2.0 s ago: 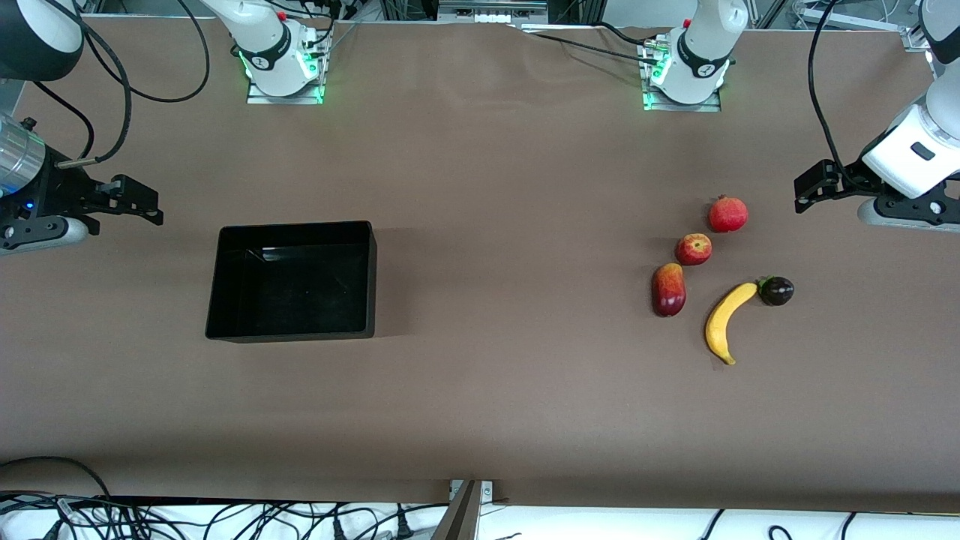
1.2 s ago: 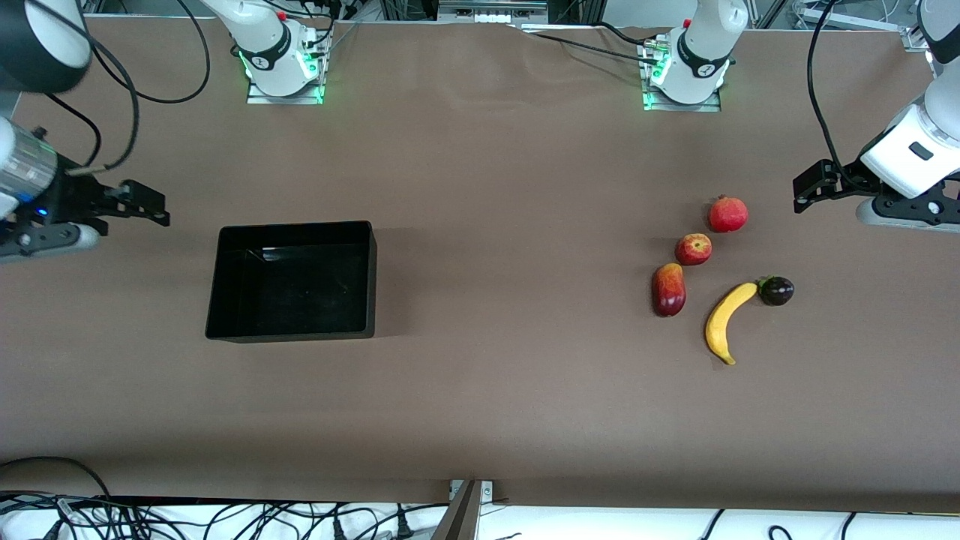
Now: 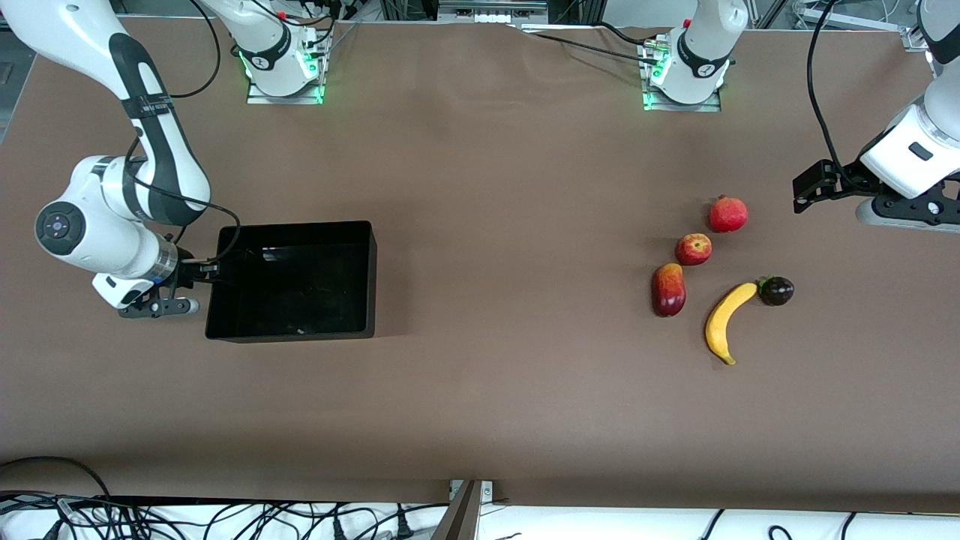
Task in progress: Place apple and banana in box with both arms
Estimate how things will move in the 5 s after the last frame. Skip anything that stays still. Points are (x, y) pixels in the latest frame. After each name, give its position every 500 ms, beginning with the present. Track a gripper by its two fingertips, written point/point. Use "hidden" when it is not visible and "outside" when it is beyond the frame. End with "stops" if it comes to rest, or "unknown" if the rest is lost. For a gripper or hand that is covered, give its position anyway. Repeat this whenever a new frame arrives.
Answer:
black box: (291, 282) (291, 282) (293, 282) (338, 276) (466, 258) (565, 246) (580, 249) (575, 252) stops
robot's left gripper: (797, 209)/(858, 215) (797, 209)/(858, 215) (797, 209)/(858, 215) (797, 209)/(858, 215) (797, 209)/(858, 215) (797, 209)/(858, 215) (797, 209)/(858, 215) (795, 206)/(856, 212) (752, 210)/(804, 216) (708, 237)/(753, 244) (684, 246)/(723, 254)
robot's right gripper: (191, 284)/(232, 281) (212, 277)/(237, 276) (224, 277)/(226, 277) (253, 284)/(255, 283) (386, 264)/(388, 263) (481, 245)/(483, 245) (497, 247)/(499, 247) (495, 249)/(497, 249) (487, 257)/(506, 256) (407, 273)/(456, 272) (282, 247)/(338, 246)

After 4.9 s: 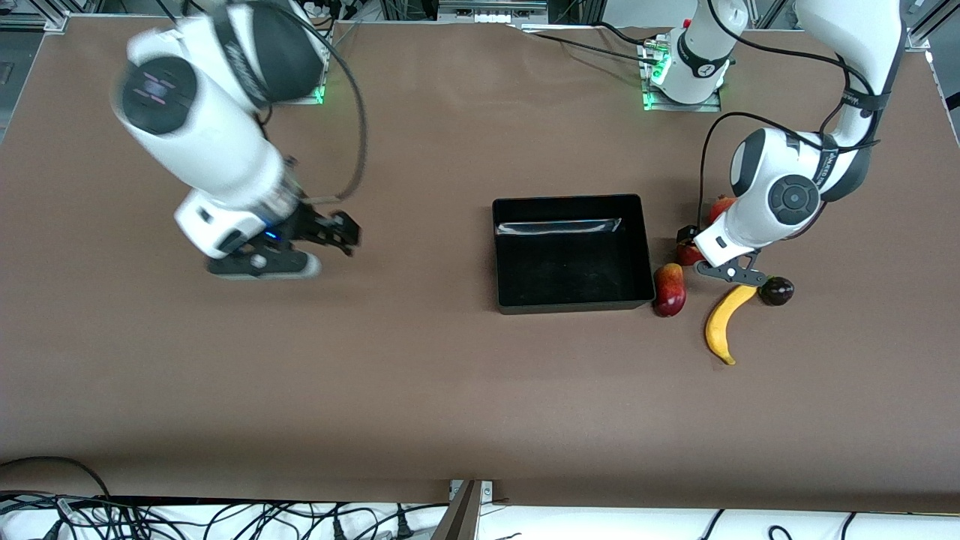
red-yellow apple: (693, 249) (695, 246) (699, 239) (658, 232) (613, 232) (600, 231) (595, 228) stops
robot's left gripper: (684, 246)/(724, 254) (675, 250)/(709, 257) (686, 246)/(714, 252) (646, 230)/(675, 237) (594, 240)/(621, 244) (578, 234)/(603, 238) (567, 228)/(600, 231) (648, 247)/(695, 250) (705, 275)/(744, 295) (702, 295)/(733, 320) (714, 305)/(725, 315)
robot's right gripper: (292, 252)/(347, 252) (188, 198)/(244, 194) (122, 187)/(178, 182) (109, 188)/(168, 185) (100, 191)/(161, 189) stops

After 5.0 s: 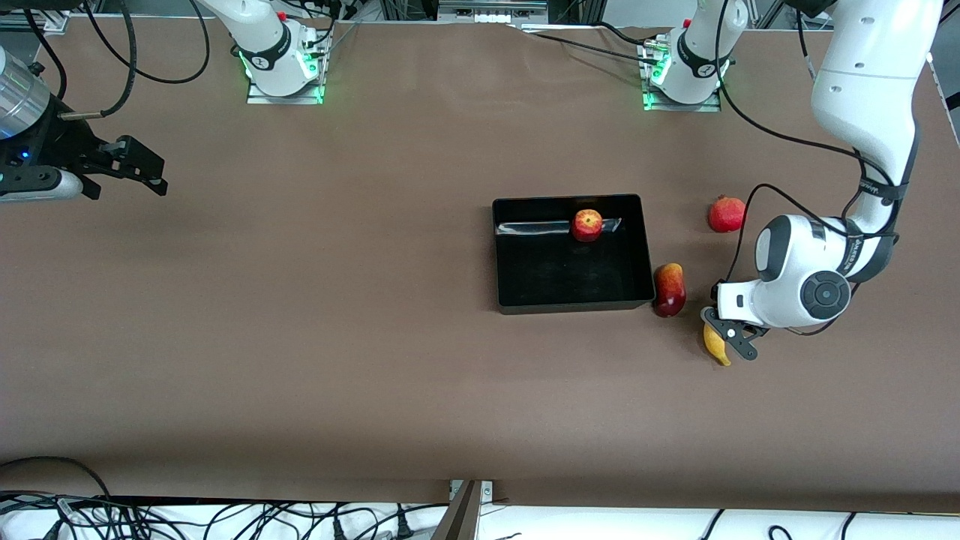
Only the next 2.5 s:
yellow banana: (723, 320) (700, 288) (586, 251) (547, 252) (543, 259) (543, 265)
robot's left gripper: (714, 305)/(725, 315) (692, 275)/(705, 284) (570, 246)/(586, 248) (538, 249)/(552, 251) (533, 259)/(551, 261) (585, 264)/(632, 265)

